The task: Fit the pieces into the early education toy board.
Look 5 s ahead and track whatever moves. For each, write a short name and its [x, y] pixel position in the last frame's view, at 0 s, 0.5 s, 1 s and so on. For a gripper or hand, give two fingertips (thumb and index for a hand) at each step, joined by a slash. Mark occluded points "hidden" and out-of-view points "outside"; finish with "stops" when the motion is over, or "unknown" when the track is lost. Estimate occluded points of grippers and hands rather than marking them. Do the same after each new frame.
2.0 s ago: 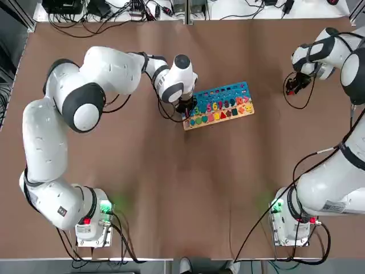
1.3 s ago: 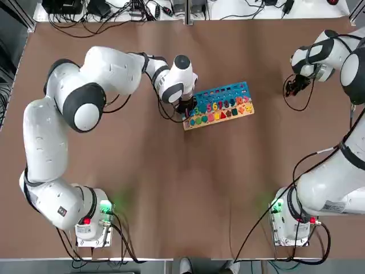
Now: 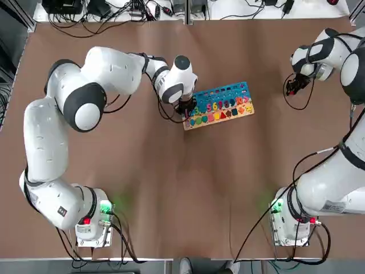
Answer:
small red piece: [290, 93] [289, 93] [289, 92] [285, 86] [276, 80] [264, 81] [256, 84] [250, 88] [246, 90] stops
left gripper: [183, 114]/[189, 112] [183, 114]/[189, 112] [183, 114]/[189, 112] [183, 114]/[189, 112] [183, 114]/[189, 113] [182, 114]/[189, 113] [180, 114]/[190, 112] [179, 112]/[190, 110] [173, 99]/[184, 97] [157, 77]/[170, 74] [138, 61]/[152, 58]
right gripper: [287, 93]/[294, 94] [287, 93]/[293, 94] [287, 92]/[293, 94] [283, 86]/[288, 87] [274, 80]/[279, 82] [262, 80]/[267, 82] [254, 84]/[259, 85] [247, 87]/[253, 89] [243, 89]/[249, 91] stops

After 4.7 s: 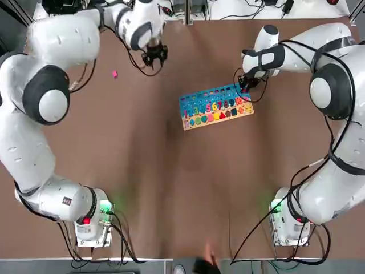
left gripper: [149, 67]/[163, 64] [131, 57]/[146, 53] [119, 50]/[134, 47] [116, 51]/[130, 47] [111, 52]/[126, 47] [105, 52]/[120, 48] [99, 52]/[114, 48] [100, 57]/[114, 52] [103, 64]/[116, 58] [106, 71]/[119, 65] [107, 76]/[120, 70]
human hand: [213, 255]/[208, 242] [210, 262]/[210, 246] [208, 265]/[212, 248] outside outside outside outside outside outside outside outside

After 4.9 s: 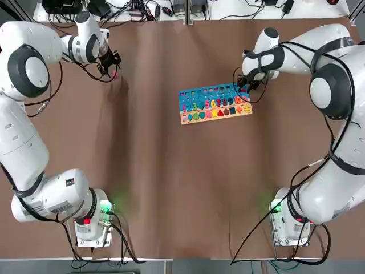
pink rectangular piece: [115, 74] [115, 74] [115, 74] [114, 74] [114, 74] [114, 74] [114, 74] [117, 70] [121, 64] [133, 61] [152, 75]
left gripper: [107, 76]/[120, 70] [107, 78]/[119, 71] [109, 77]/[119, 72] [111, 76]/[118, 73] [111, 76]/[117, 73] [111, 76]/[117, 73] [111, 76]/[117, 73] [114, 71]/[120, 69] [118, 65]/[124, 62] [130, 62]/[136, 59] [149, 76]/[155, 74]
right gripper: [239, 90]/[249, 92] [243, 78]/[254, 80] [273, 51]/[290, 53] [307, 40]/[327, 41] [317, 30]/[338, 32] [319, 23]/[340, 24] [321, 18]/[342, 19] [322, 15]/[343, 16] [323, 14]/[344, 14] [323, 13]/[344, 12] outside

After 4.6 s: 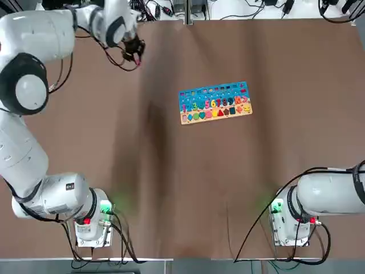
pink rectangular piece: [137, 62] [156, 79] [174, 95] [182, 106] [183, 110] [184, 112] [184, 110] [184, 111] [184, 113] stops
left gripper: [135, 63]/[140, 60] [153, 79]/[159, 77] [171, 96]/[177, 95] [179, 107]/[185, 106] [180, 111]/[187, 110] [181, 113]/[187, 112] [181, 111]/[188, 110] [181, 112]/[188, 111] [181, 114]/[187, 113] stops

